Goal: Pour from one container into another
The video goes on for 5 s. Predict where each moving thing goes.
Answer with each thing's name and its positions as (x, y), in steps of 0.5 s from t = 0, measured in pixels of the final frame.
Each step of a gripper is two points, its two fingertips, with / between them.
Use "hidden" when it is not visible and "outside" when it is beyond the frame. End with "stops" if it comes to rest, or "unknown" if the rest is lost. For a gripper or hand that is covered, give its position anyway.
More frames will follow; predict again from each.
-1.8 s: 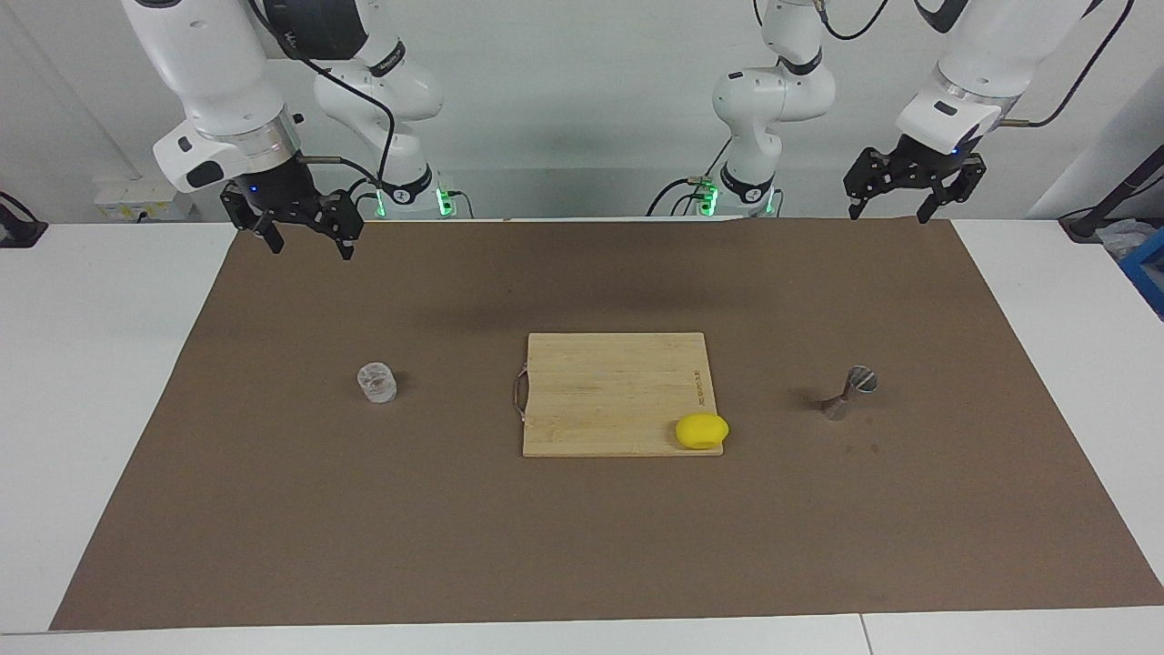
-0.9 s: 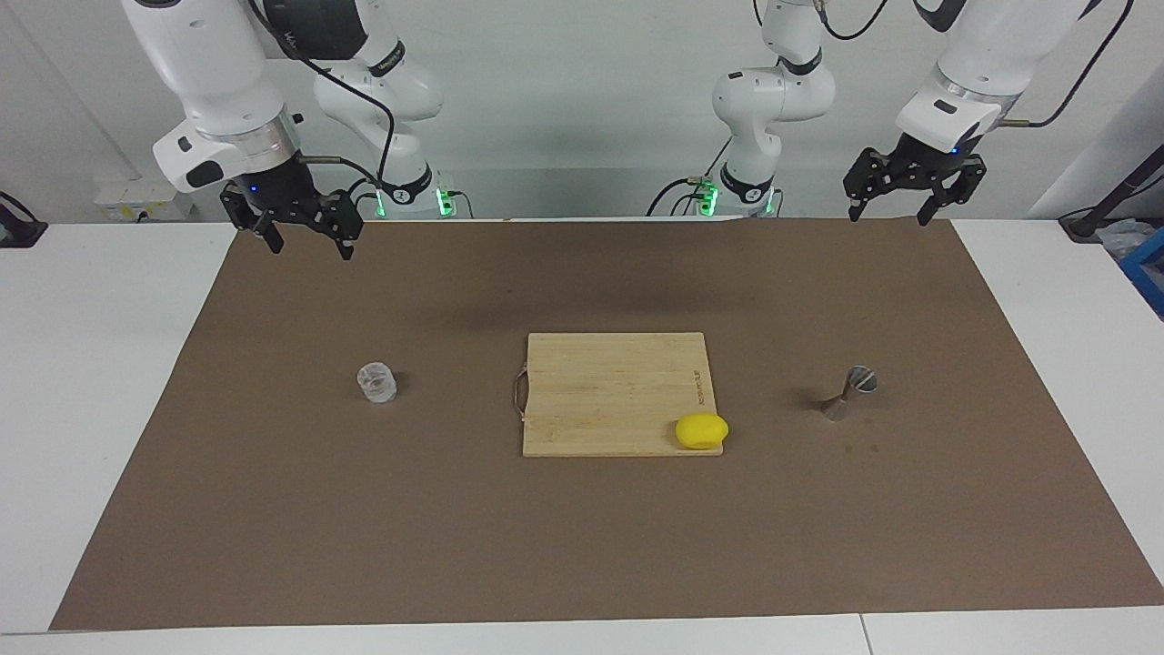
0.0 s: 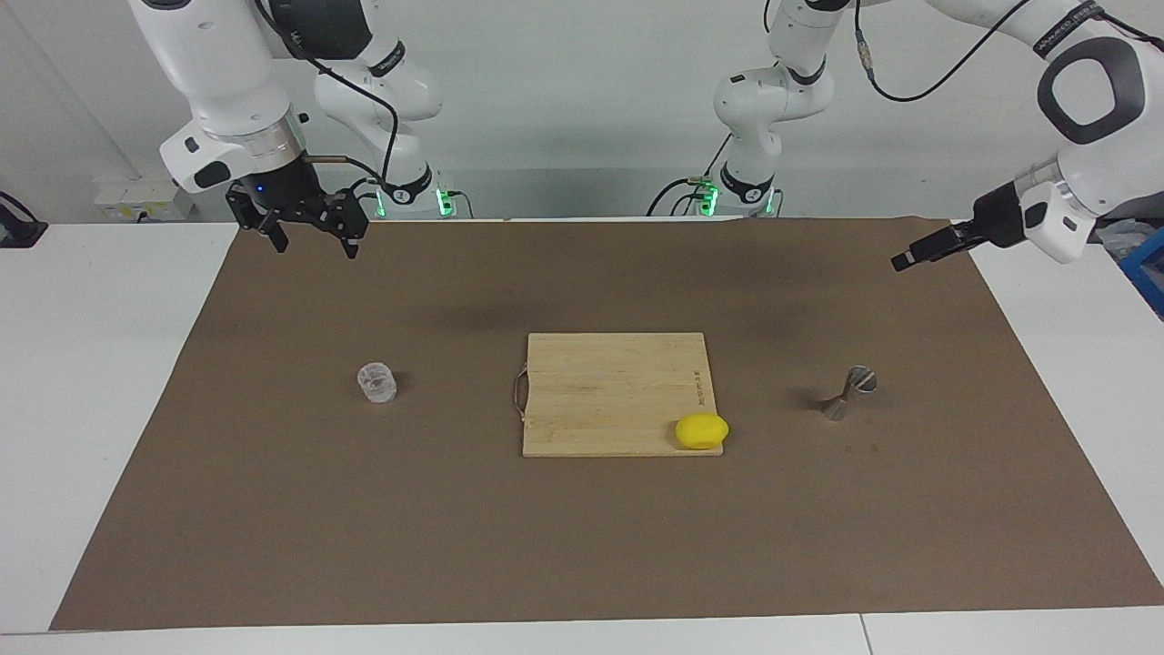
metal jigger: (849, 393) (849, 393) (849, 393) (849, 393) (849, 393) (849, 393) (849, 393) (849, 393) (849, 393) (849, 394) (821, 387)
robot's left gripper: (900, 265)/(931, 256) (915, 308)/(905, 270) (925, 348)/(894, 302) (920, 374)/(883, 330) (907, 393)/(868, 351) (896, 402)/(856, 360) (887, 403)/(848, 363) (879, 404)/(843, 366) (877, 403)/(844, 368) (869, 399)/(847, 377) (863, 394)/(842, 370)

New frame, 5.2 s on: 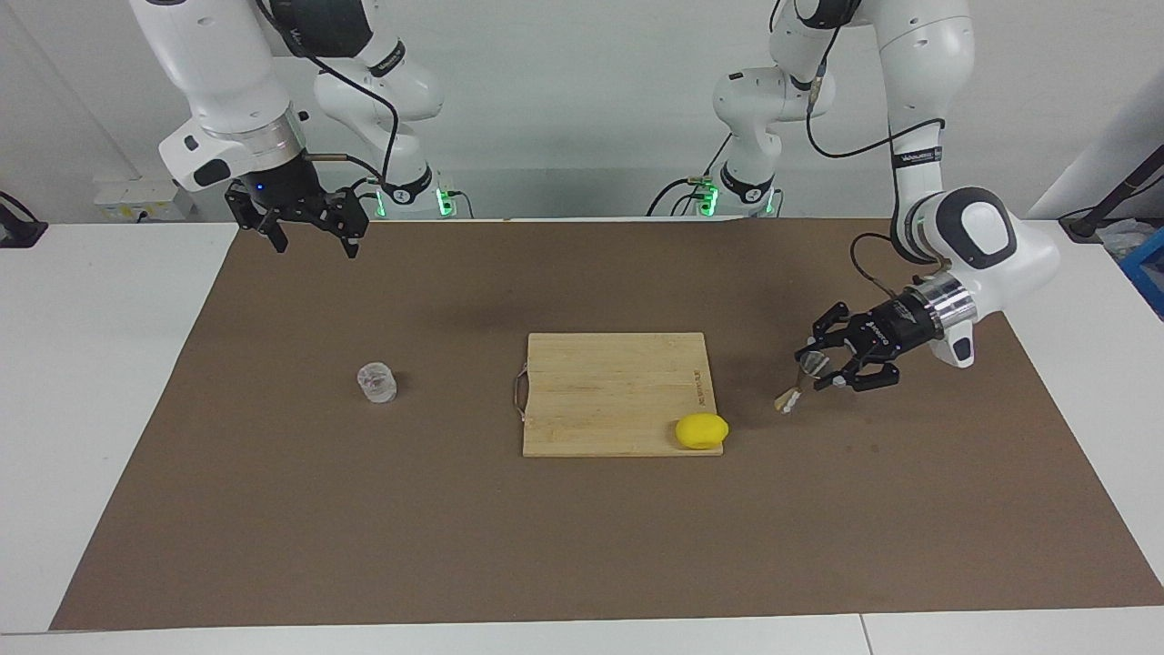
metal jigger: (800, 382) (721, 375) (631, 381) (585, 385) (576, 394) stops
small clear glass: (376, 382) (376, 382) (376, 382) (376, 382) (376, 382) (376, 382) (376, 382) (376, 382) (378, 384) (386, 385) (421, 385)
robot's left gripper: (819, 385)/(801, 360) (733, 381)/(718, 353) (637, 391)/(621, 365) (587, 388)/(571, 365) (575, 401)/(559, 378) (574, 405)/(558, 383) (587, 412)/(558, 372) (588, 405)/(556, 363) (638, 373)/(603, 332) (720, 383)/(696, 342) (804, 389)/(788, 353)
robot's right gripper: (286, 247)/(351, 252) (287, 245)/(349, 256) (303, 267)/(342, 298) (321, 304)/(326, 348) (337, 350)/(330, 397) (340, 373)/(333, 417) (369, 370)/(362, 412) (377, 367)/(370, 410) (383, 379)/(378, 402) (385, 377)/(380, 401) (425, 376)/(419, 402)

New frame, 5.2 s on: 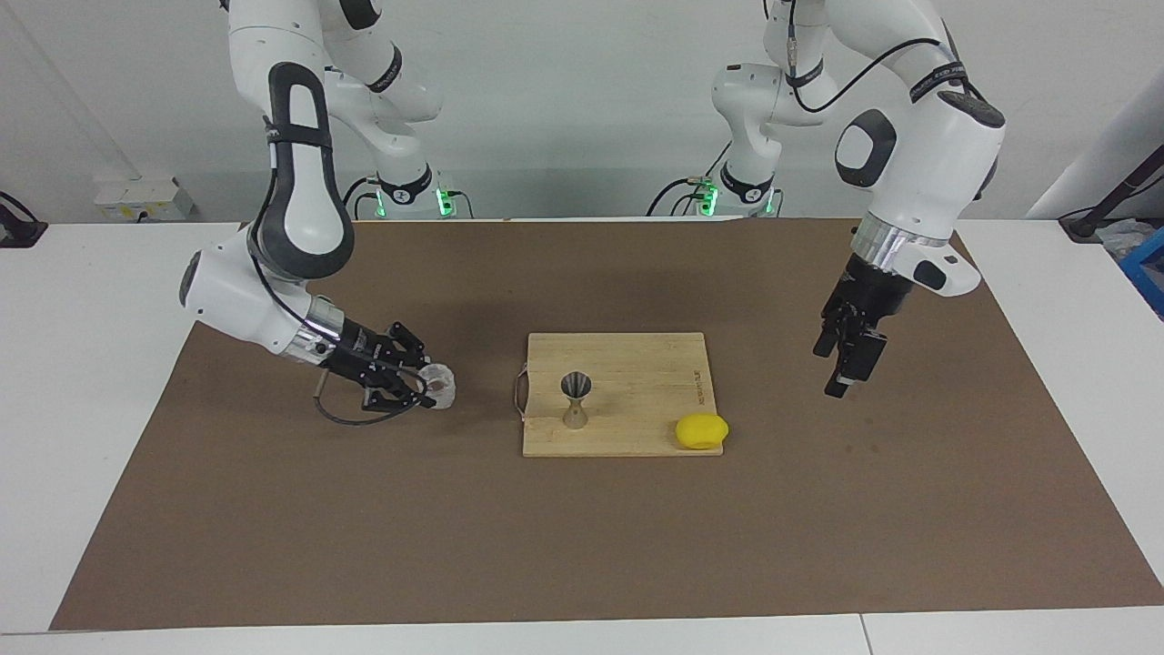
small clear glass: (436, 386) (482, 386) (524, 386) (545, 378) stops
robot's left gripper: (834, 391)/(820, 355) (873, 379)/(874, 344) (861, 297)/(905, 280) (853, 250)/(910, 247) (865, 244)/(924, 243) (867, 243)/(925, 241) (864, 238)/(923, 237) (869, 223)/(929, 222) stops
robot's right gripper: (439, 377)/(433, 403) (481, 376)/(475, 403) (524, 378)/(518, 405) (540, 373)/(537, 399) (540, 367)/(540, 393) (533, 372)/(535, 398) (540, 368)/(544, 394) (538, 369)/(544, 394) (534, 374)/(541, 399) (535, 376)/(544, 401) (542, 371)/(552, 395)

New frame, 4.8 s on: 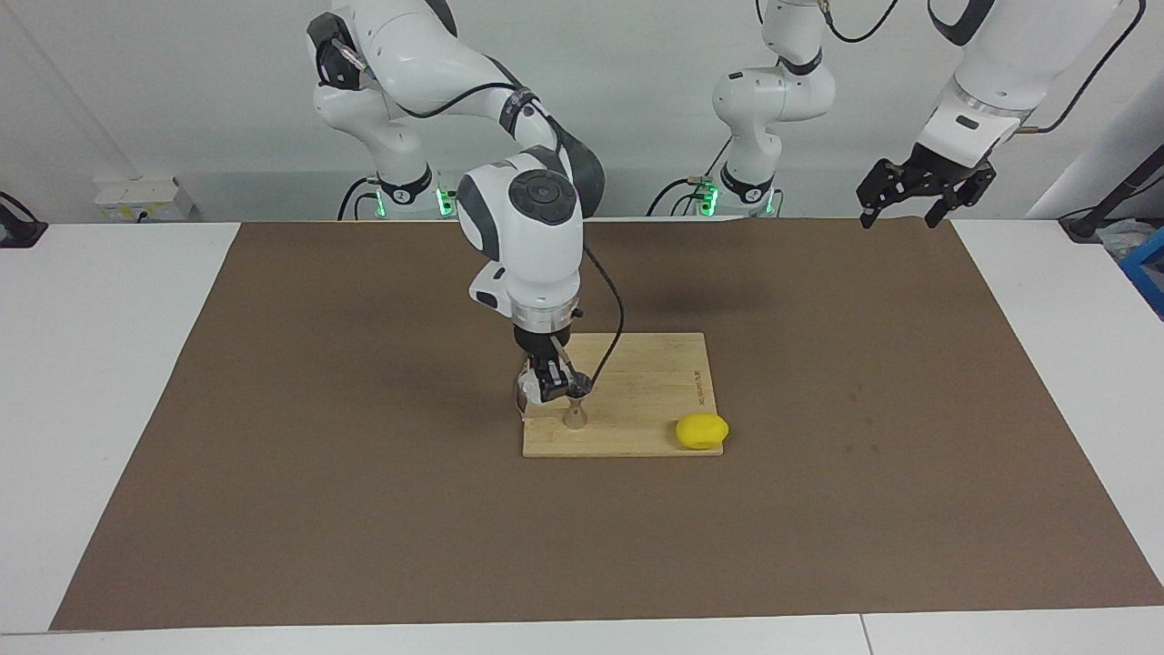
small clear glass: (553, 380) (553, 379) (553, 378) (554, 378) (553, 377) (533, 385) (485, 391) (422, 391) (380, 387) (364, 385) (364, 384)
robot's right gripper: (537, 373)/(547, 397) (542, 370)/(553, 394) (540, 371)/(550, 395) (540, 370)/(547, 396) (541, 370)/(547, 396) (539, 374)/(543, 402) (483, 385)/(481, 413) (425, 381)/(423, 407) (375, 379)/(372, 402) (367, 376)/(364, 400) (345, 362)/(343, 402)

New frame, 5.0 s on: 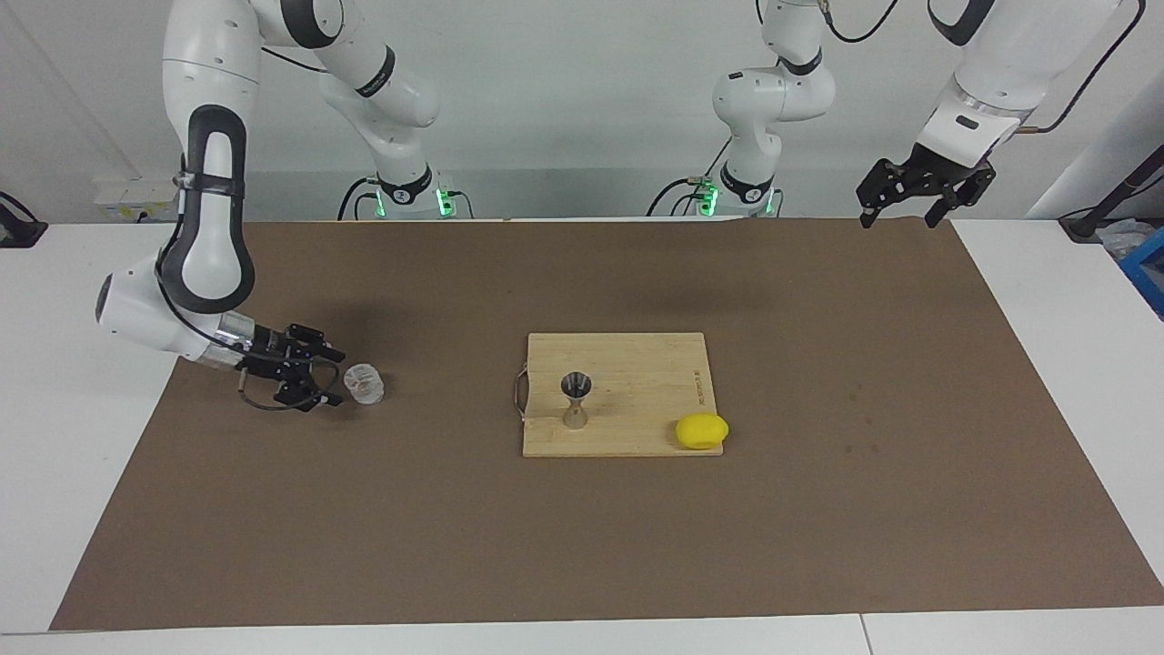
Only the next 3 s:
robot's right gripper: (343, 361)/(341, 401) (324, 339)/(335, 374) (370, 328)/(406, 354) (355, 311)/(405, 325) (303, 271)/(361, 281) (277, 241)/(340, 251) (282, 237)/(346, 244)

